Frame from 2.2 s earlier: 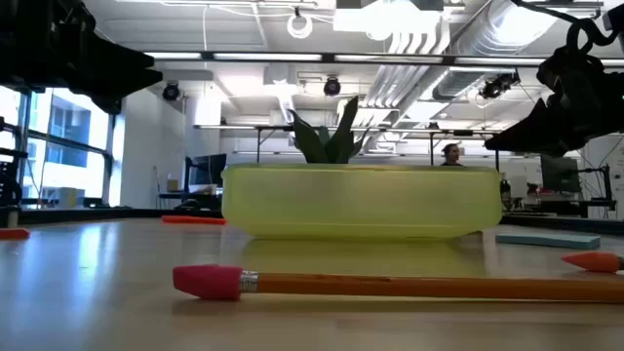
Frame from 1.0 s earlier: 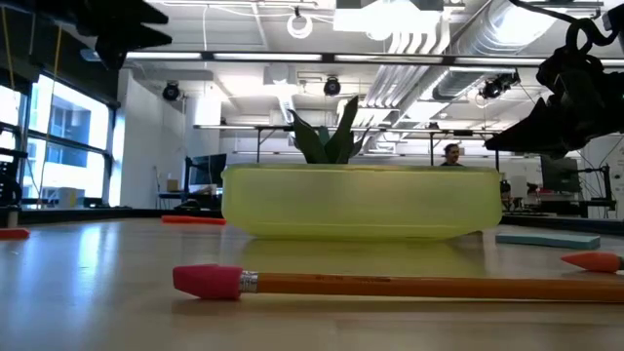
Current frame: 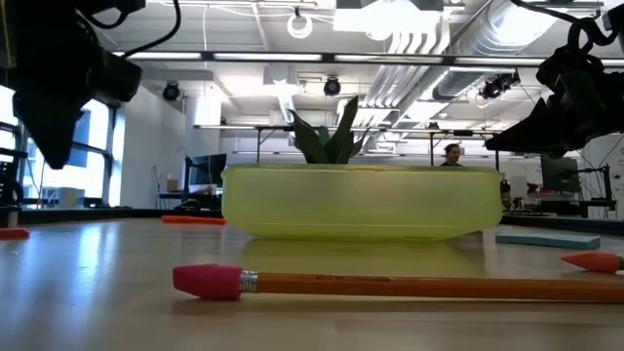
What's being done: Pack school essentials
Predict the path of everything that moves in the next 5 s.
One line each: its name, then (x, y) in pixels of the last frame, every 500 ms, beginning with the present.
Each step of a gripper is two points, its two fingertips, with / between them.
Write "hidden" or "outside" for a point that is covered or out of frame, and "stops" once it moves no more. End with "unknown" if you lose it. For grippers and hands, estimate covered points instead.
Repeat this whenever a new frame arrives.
small red pen cap: (10, 234) (10, 234) (10, 234) (10, 234) (10, 234) (36, 233) (76, 231) stops
robot's left gripper: (57, 169)/(60, 164) (13, 199)/(12, 202) (3, 220)/(0, 228) outside outside (42, 223)/(41, 226) (175, 188)/(176, 188) (126, 199)/(127, 200) (70, 199)/(68, 200) (77, 176)/(77, 177) (97, 188)/(104, 183)

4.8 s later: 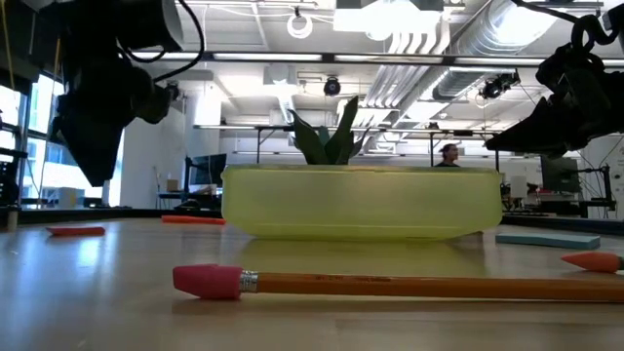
small red pen cap: (76, 231) (76, 231) (76, 231) (76, 231) (108, 225) (139, 220) (214, 173) (277, 129) hidden hidden hidden
robot's left gripper: (101, 184)/(108, 179) (84, 207)/(91, 208) (72, 230)/(78, 235) (76, 237)/(81, 241) (79, 236)/(81, 239) (127, 225)/(129, 227) (212, 177)/(215, 176) (280, 151)/(282, 147) (283, 190)/(285, 187) (283, 191)/(287, 186) (272, 120)/(273, 107)
robot's right gripper: (486, 145)/(486, 145) (486, 145)/(486, 145) (486, 146)/(486, 146) (486, 145)/(486, 145) (486, 145)/(486, 146) (486, 145)/(486, 145) (486, 145)/(486, 145) (486, 145)/(486, 145) (485, 145)/(485, 145) (486, 145)/(486, 145) (483, 94)/(483, 94)

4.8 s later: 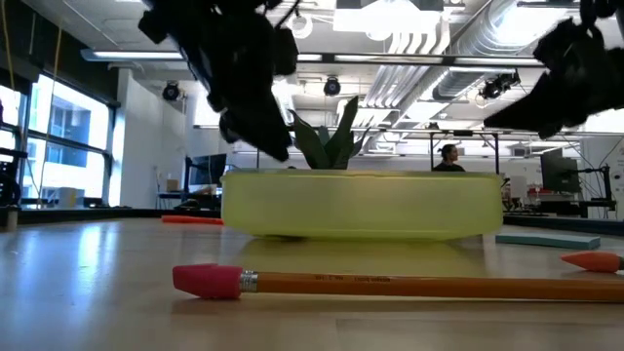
green pencil with orange eraser: (597, 261) (597, 261) (597, 261) (597, 261) (597, 261) (597, 261) (597, 261) (596, 260) (594, 232) (527, 129) (385, 74)
robot's left gripper: (284, 154)/(286, 144) (243, 107)/(244, 95) (212, 158)/(215, 149) (218, 154)/(220, 146) (221, 152)/(223, 144) (222, 151)/(224, 143) (222, 151)/(224, 143) (221, 151)/(223, 143) (221, 152)/(223, 143) (220, 152)/(222, 143) (191, 171)/(190, 165)
robot's right gripper: (483, 122)/(483, 122) (487, 92)/(487, 92) (503, 109)/(503, 109) (563, 165)/(557, 168) (605, 199)/(584, 209) (589, 228)/(569, 233) (612, 290)/(590, 284) (610, 291)/(607, 290) outside (434, 86)/(432, 88) outside

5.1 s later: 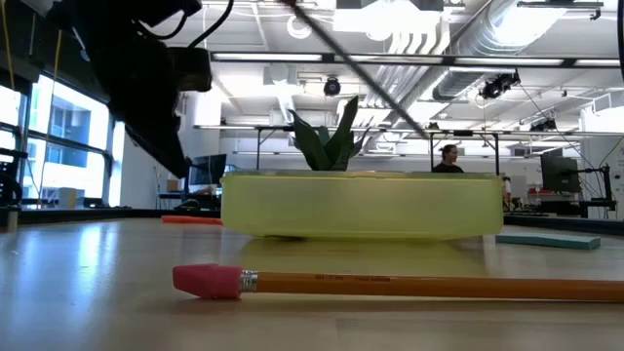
green pencil with orange eraser: (355, 67) (345, 121) (336, 164) hidden hidden hidden hidden hidden hidden hidden hidden
robot's left gripper: (183, 175)/(182, 170) (164, 184)/(162, 181) (166, 183)/(164, 180) (161, 185)/(159, 184) (113, 192)/(97, 188) outside outside outside outside outside outside
robot's right gripper: outside (278, 106)/(277, 107) (291, 153)/(286, 156) (316, 159)/(310, 163) (337, 120)/(335, 122) (350, 110)/(348, 112) stops

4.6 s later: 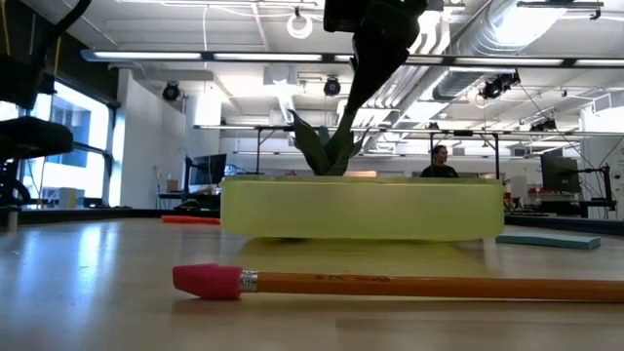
green-handled scissors: hidden hidden hidden hidden (146, 141) (275, 74) (301, 81) (321, 122) (329, 151) (327, 187) (322, 234)
translucent yellow-green pencil box: (362, 209) (362, 209) (362, 209) (362, 209) (362, 209) (362, 209) (362, 209) (362, 209) (362, 209) (362, 213) (362, 221)
robot's left gripper: outside outside outside outside (129, 176)/(129, 176) (250, 119)/(251, 118) (274, 129)/(275, 128) (279, 170)/(281, 169) (273, 183)/(274, 183) (269, 198)/(275, 196) (272, 185)/(279, 183)
robot's right gripper: (351, 110)/(350, 113) (354, 112)/(353, 114) (374, 85)/(373, 87) (399, 54)/(397, 58) (403, 53)/(401, 57) (403, 53)/(402, 57) (404, 56)/(404, 59) (408, 58)/(408, 61) (410, 59)/(410, 62) (414, 61)/(414, 63) (420, 62)/(419, 65)

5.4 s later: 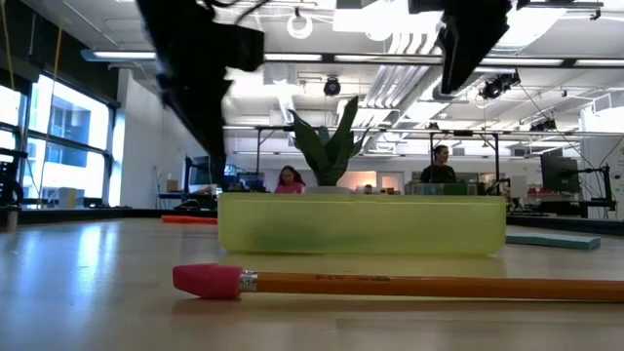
orange pencil with pink eraser: (399, 286) (399, 286) (399, 286) (399, 286) (399, 286) (399, 286) (399, 286) (399, 286) (400, 282) (396, 258) (360, 164)
robot's left gripper: (219, 156)/(222, 156) (155, 180)/(157, 183) (109, 208)/(111, 212) (132, 193)/(132, 196) (182, 175)/(182, 175) stops
robot's right gripper: (452, 91)/(446, 94) (442, 86)/(432, 95) (402, 22)/(393, 46) outside/(341, 6) outside/(296, 22) outside/(219, 12) (168, 127)/(190, 154) (200, 314)/(218, 295) (231, 321)/(238, 311) (243, 303)/(244, 301) (230, 105)/(230, 108)

